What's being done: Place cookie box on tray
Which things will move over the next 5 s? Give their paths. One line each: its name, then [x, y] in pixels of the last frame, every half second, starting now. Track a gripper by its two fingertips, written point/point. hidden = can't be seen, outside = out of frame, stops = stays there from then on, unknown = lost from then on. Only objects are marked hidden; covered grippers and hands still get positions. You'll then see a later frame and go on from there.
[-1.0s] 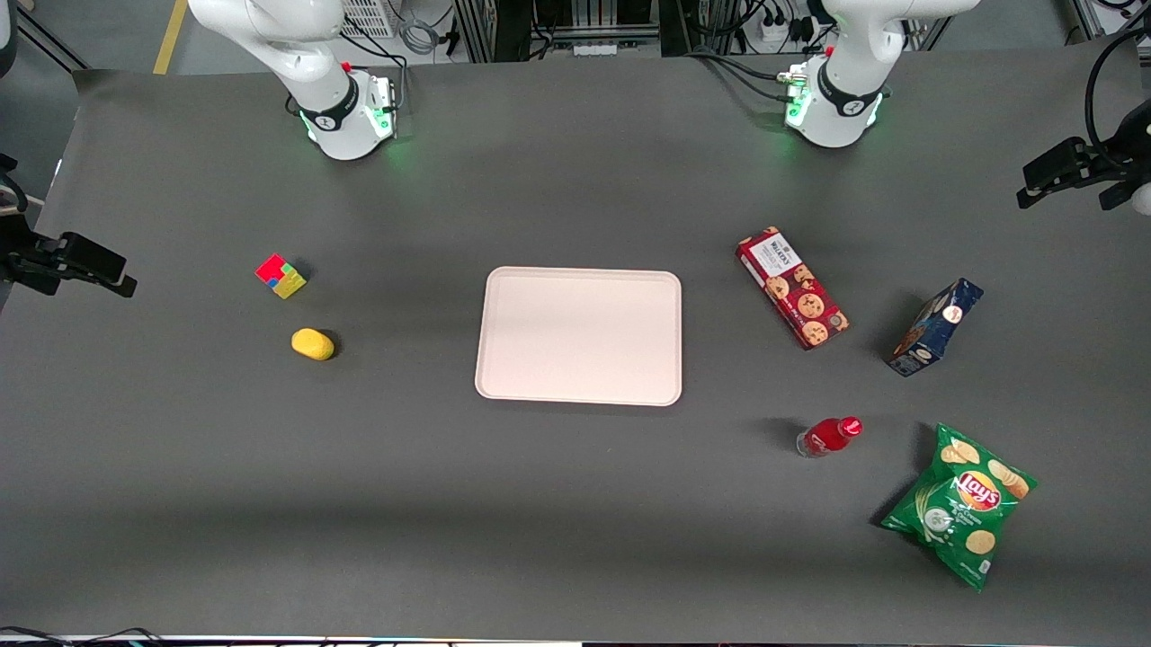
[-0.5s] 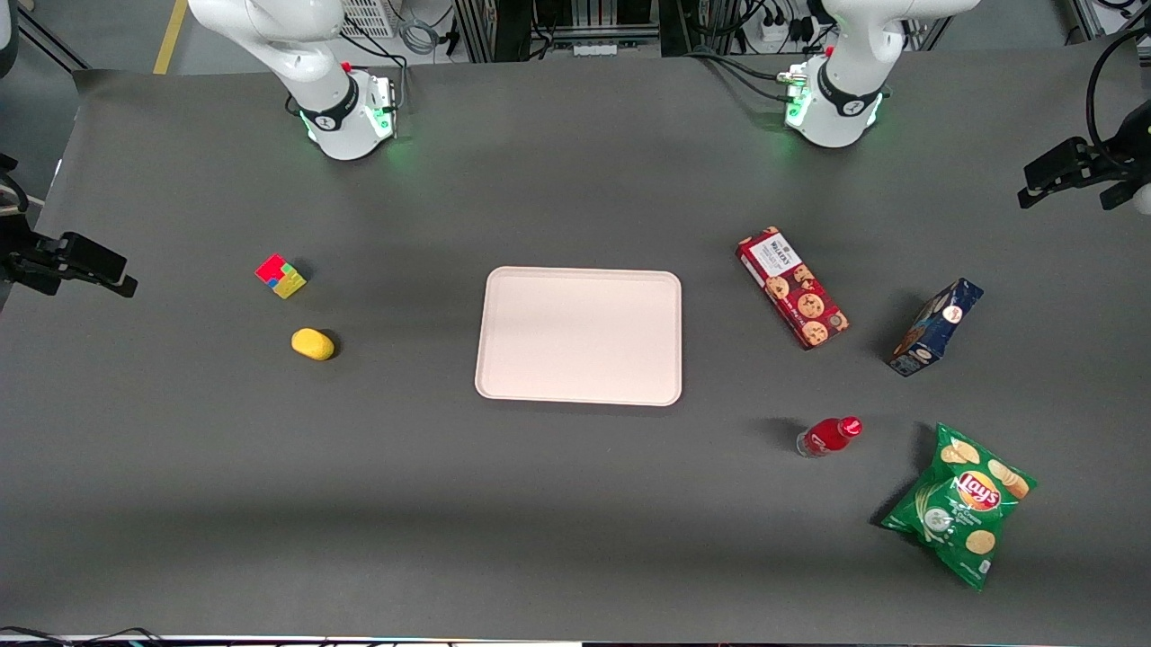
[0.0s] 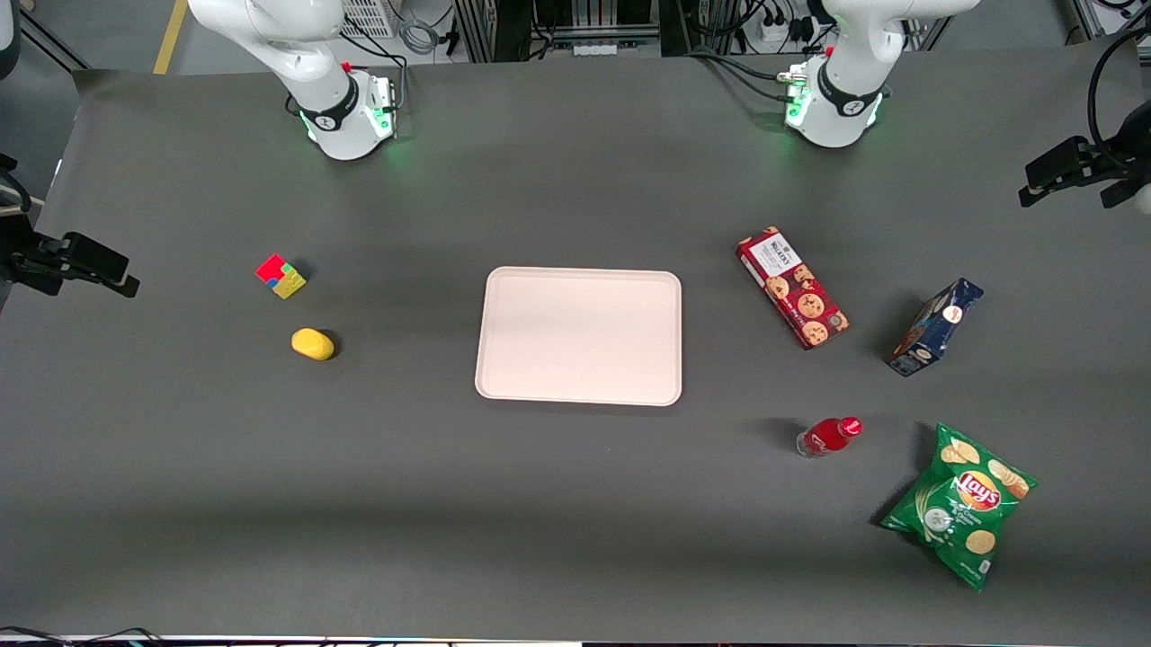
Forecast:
dark blue cookie box: [935, 327] [935, 327] [935, 327] [935, 327] [935, 327] [935, 327] [935, 327] [984, 308] [1030, 232] [905, 179] [742, 226]
right gripper: [1022, 199]/[1027, 173] [1023, 198]/[1029, 171] [1095, 165]/[1104, 131] [1027, 199]/[1036, 178] [955, 293]/[944, 273] [938, 321]/[925, 305] [939, 327]/[923, 312] [993, 309]/[978, 291] [1040, 235]/[1028, 212] [911, 176]/[893, 159] [750, 221]/[726, 213]

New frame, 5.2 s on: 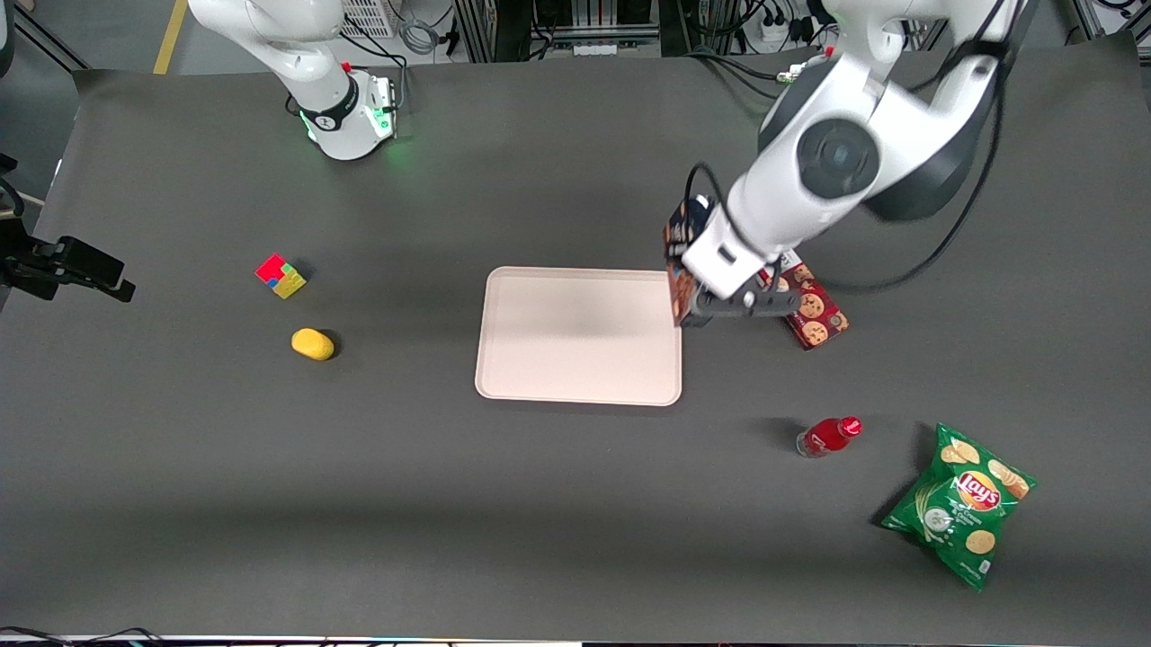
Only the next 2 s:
dark blue cookie box: [694, 262] [655, 311] [653, 331] stops
right gripper: [703, 259]/[678, 253] [664, 309]/[640, 306] [662, 327]/[638, 325] [671, 325]/[640, 322] [800, 257]/[761, 248]

